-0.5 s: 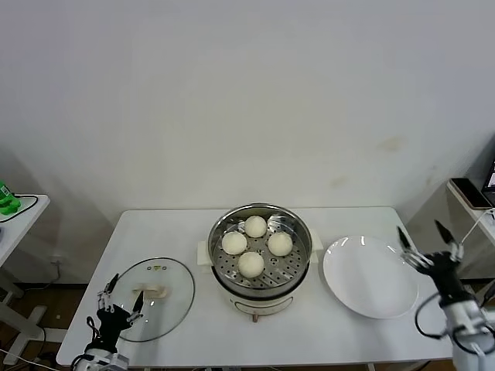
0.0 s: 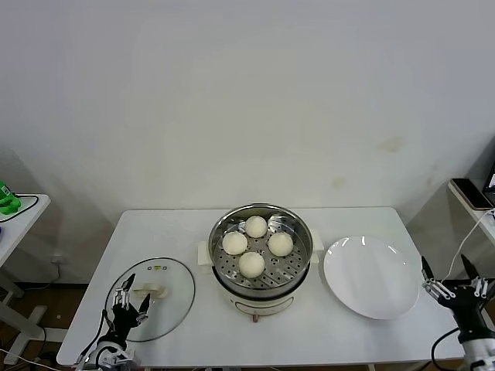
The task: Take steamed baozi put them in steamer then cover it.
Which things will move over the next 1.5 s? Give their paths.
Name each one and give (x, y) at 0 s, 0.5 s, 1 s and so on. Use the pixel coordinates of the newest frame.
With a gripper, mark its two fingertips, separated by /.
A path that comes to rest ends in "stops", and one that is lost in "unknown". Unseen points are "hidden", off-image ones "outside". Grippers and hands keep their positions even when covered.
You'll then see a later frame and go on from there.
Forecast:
robot's left gripper: (135, 277)/(150, 296) (138, 269)/(151, 289) (138, 268)/(150, 286) (147, 274)/(151, 281)
robot's right gripper: (465, 256)/(428, 257) (466, 270)/(429, 270) (468, 273)/(432, 272) (473, 276)/(436, 273)

